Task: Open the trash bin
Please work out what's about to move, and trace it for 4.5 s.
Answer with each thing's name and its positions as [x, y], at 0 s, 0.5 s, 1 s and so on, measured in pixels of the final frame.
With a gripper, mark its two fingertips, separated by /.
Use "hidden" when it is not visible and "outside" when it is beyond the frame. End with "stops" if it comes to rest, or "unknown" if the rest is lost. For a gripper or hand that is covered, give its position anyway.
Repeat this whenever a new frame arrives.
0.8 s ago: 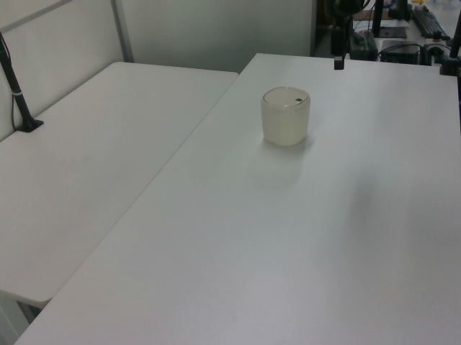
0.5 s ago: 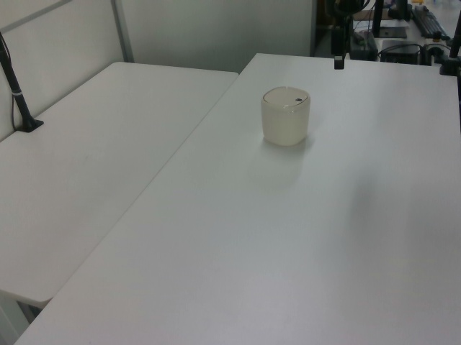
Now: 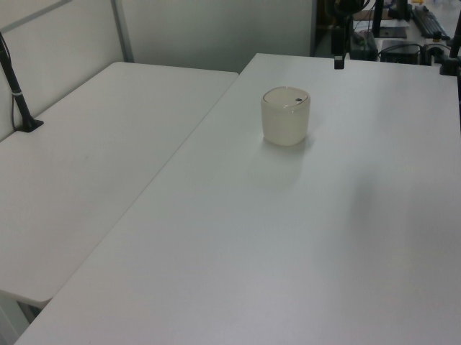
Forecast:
cream trash bin lid: [285, 96] [285, 96] [285, 96] [285, 96] [285, 96] [285, 97] [282, 92] [274, 78] stops
gripper: [345, 53]/[340, 68] [344, 62]/[342, 68] [332, 68]/[332, 68] [310, 79]/[310, 79] [298, 95]/[297, 95] [297, 98]/[297, 99] [297, 95]/[297, 95] [306, 83]/[306, 83] [333, 59]/[330, 62] [342, 49]/[331, 63]

